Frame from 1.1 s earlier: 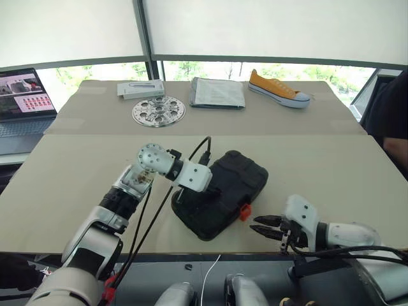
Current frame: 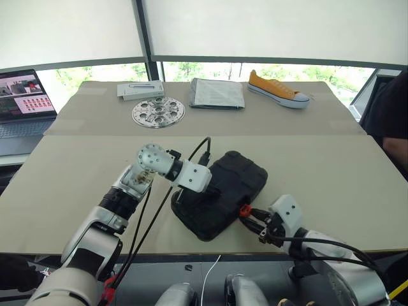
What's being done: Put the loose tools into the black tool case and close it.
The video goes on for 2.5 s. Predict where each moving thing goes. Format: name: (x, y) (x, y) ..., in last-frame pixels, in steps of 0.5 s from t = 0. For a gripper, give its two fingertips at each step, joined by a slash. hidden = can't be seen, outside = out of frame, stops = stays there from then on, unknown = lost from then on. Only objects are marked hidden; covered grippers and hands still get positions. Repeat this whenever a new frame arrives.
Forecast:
black tool case with red latch: (219, 195) (221, 196) (221, 196) (218, 196) (214, 194) (211, 194)
left gripper: (221, 191)/(217, 196) (222, 192)/(218, 197) (222, 192)/(218, 197) (221, 191)/(218, 196) (220, 190)/(217, 195) (178, 184)/(177, 201)
right gripper: (246, 210)/(239, 217) (255, 214)/(245, 224) (257, 218)/(249, 228) (246, 214)/(245, 217) (243, 208)/(242, 211) (277, 188)/(272, 205)

